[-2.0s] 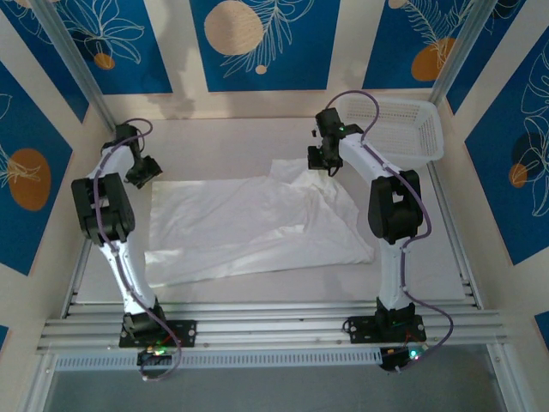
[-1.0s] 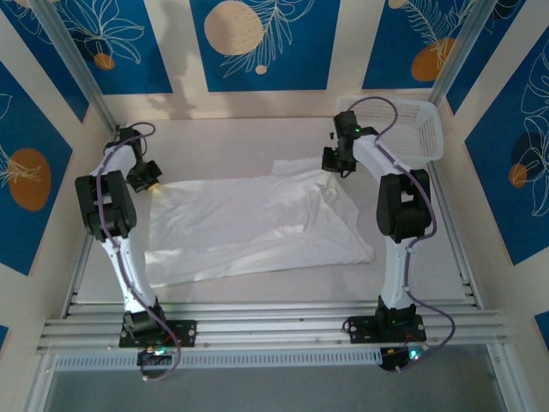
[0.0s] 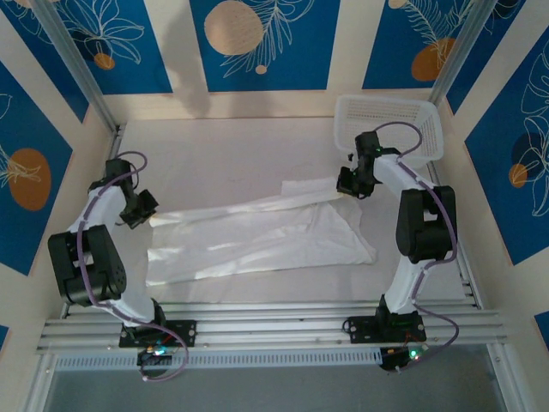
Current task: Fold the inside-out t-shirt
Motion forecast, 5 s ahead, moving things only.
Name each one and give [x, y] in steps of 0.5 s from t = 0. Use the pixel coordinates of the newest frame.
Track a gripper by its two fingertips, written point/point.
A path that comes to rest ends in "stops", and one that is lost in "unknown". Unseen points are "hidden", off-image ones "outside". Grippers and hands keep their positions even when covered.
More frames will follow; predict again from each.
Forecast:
robot's left gripper: [150, 215]/[150, 215] [142, 218]/[142, 218] [138, 231]/[150, 221] [150, 223]/[163, 214] [153, 226]/[167, 217] [155, 225]/[169, 216] [171, 221]/[186, 213] [175, 224]/[190, 216] [175, 224]/[191, 217] [188, 221]/[205, 214] [197, 219]/[217, 214]
robot's right gripper: [341, 191]/[342, 191] [343, 194]/[343, 194] [337, 195]/[349, 199] [322, 195]/[332, 196] [324, 188]/[324, 188] [329, 239]/[335, 240] [304, 211]/[317, 214] [294, 217]/[302, 218] [296, 247]/[301, 248] [295, 208]/[305, 211] [294, 222]/[297, 223]

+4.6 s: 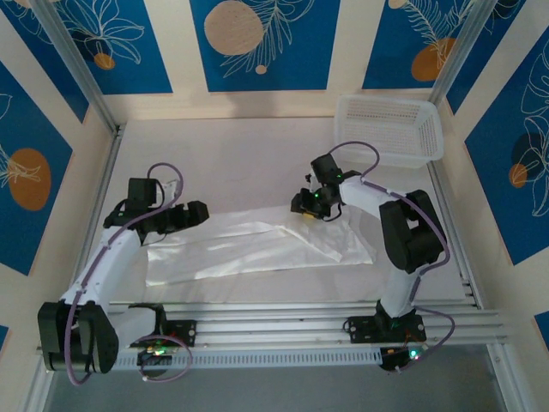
white t-shirt: [260, 242] [260, 242] [260, 242] [254, 237] [243, 229] [233, 221] [200, 209] [195, 213] [195, 213] [198, 212] [214, 209]
robot's left gripper: [189, 220]/[208, 214] [197, 219]/[217, 214] [196, 222]/[217, 217] [184, 226]/[184, 226] [189, 221]/[189, 221] [207, 163]/[207, 163] [210, 146]/[210, 146] [183, 143]/[188, 139] [200, 227]/[203, 225] [212, 237]/[213, 237] [213, 265]/[213, 265]
robot's right gripper: [293, 210]/[303, 213] [296, 223]/[296, 223] [292, 238]/[302, 241] [325, 229]/[325, 230] [322, 230]/[322, 230] [277, 243]/[278, 243] [217, 250]/[218, 250] [249, 221]/[251, 221] [220, 176]/[220, 176] [212, 177]/[212, 177] [237, 173]/[238, 173]

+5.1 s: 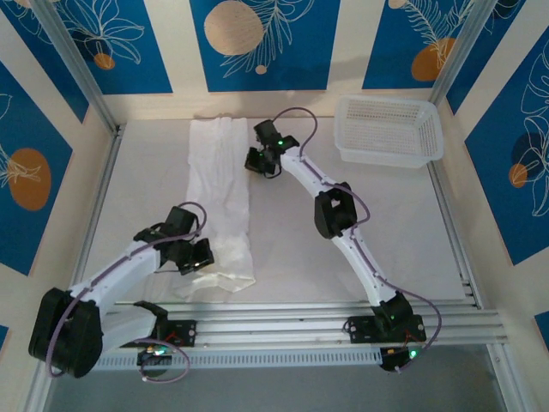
white t-shirt: [217, 209] [233, 199] [233, 199] [233, 199] [233, 200] [233, 200] [233, 200] [235, 191] [237, 180] [240, 170] [240, 166]
robot's left gripper: [212, 263]/[212, 263] [213, 246]/[223, 240] [189, 238]/[203, 229] [184, 241]/[200, 232] [188, 246]/[202, 238] [194, 245]/[203, 239] [197, 243]/[203, 239] [204, 242]/[204, 242] [205, 225]/[205, 225] [203, 168]/[203, 168] [203, 155]/[211, 149]
robot's right gripper: [249, 168]/[250, 168] [266, 169]/[269, 170] [264, 245]/[276, 248] [254, 241]/[264, 245] [259, 241]/[259, 241] [258, 241]/[258, 241] [258, 241]/[259, 241] [271, 245]/[271, 245] [265, 215]/[266, 215] [264, 157]/[264, 157] [255, 132]/[265, 136]

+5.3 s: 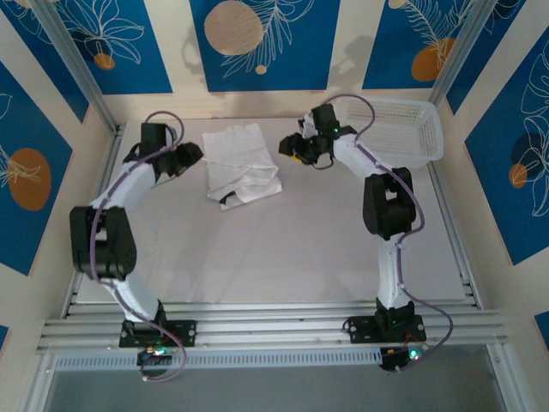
white t-shirt: [240, 166] [240, 166] [246, 176] [258, 205] [261, 211] stops
robot's left gripper: [191, 163]/[201, 155] [219, 207]/[229, 200] [226, 211]/[226, 211] [224, 247]/[234, 242] [220, 238]/[232, 232] [214, 236]/[226, 230] [226, 227]/[226, 227] [237, 180]/[237, 180] [223, 158]/[231, 151] [237, 187]/[237, 187] [246, 190]/[246, 190]
robot's right gripper: [278, 152]/[288, 157] [272, 182]/[279, 185] [278, 193]/[279, 193] [287, 243]/[295, 245] [288, 221]/[295, 225] [286, 219]/[286, 219] [287, 220]/[287, 220] [293, 187]/[293, 188] [297, 158]/[302, 165] [293, 194]/[293, 195] [282, 184]/[283, 185]

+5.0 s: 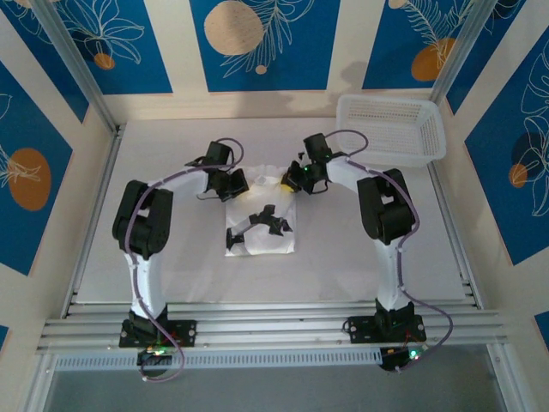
white t-shirt: [261, 210] [261, 210] [261, 210] [261, 210] [261, 210] [261, 210] [260, 211] [260, 211] [257, 209] [249, 152] [253, 209]
robot's left gripper: [246, 190]/[246, 190] [231, 163]/[235, 159] [221, 157]/[232, 152] [222, 164]/[234, 159] [220, 172]/[236, 164] [221, 176]/[237, 169] [226, 180]/[240, 172] [233, 178]/[241, 173] [242, 174]/[242, 174] [224, 120]/[224, 120] [225, 217]/[225, 217]
robot's right gripper: [283, 185]/[283, 185] [285, 163]/[289, 166] [291, 164]/[303, 170] [282, 168]/[290, 171] [283, 170]/[296, 174] [285, 172]/[297, 175] [287, 174]/[289, 174] [286, 174]/[287, 174] [285, 174]/[286, 175] [280, 123]/[281, 124] [284, 220]/[285, 221]

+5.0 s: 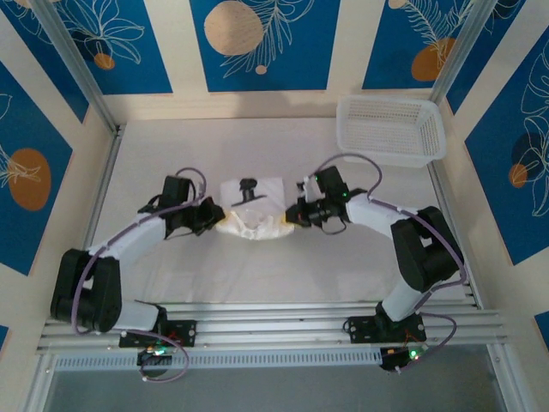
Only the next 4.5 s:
white t-shirt: [253, 209] [248, 216] [242, 218] [241, 219] [243, 219] [231, 215] [187, 198] [159, 178] [148, 159] [142, 148]
robot's left gripper: [225, 216]/[225, 216] [214, 207]/[215, 207] [206, 216]/[207, 215] [197, 191]/[210, 186] [212, 228]/[227, 223] [198, 204]/[223, 200] [168, 221]/[188, 208] [175, 214]/[184, 203] [164, 180]/[169, 174] [158, 152]/[164, 145]
robot's right gripper: [284, 219]/[284, 219] [282, 200]/[282, 200] [268, 190]/[271, 191] [271, 175]/[280, 176] [265, 214]/[272, 215] [265, 224]/[272, 228] [187, 200]/[193, 205] [248, 179]/[257, 183] [269, 187]/[279, 191] [282, 182]/[292, 187]

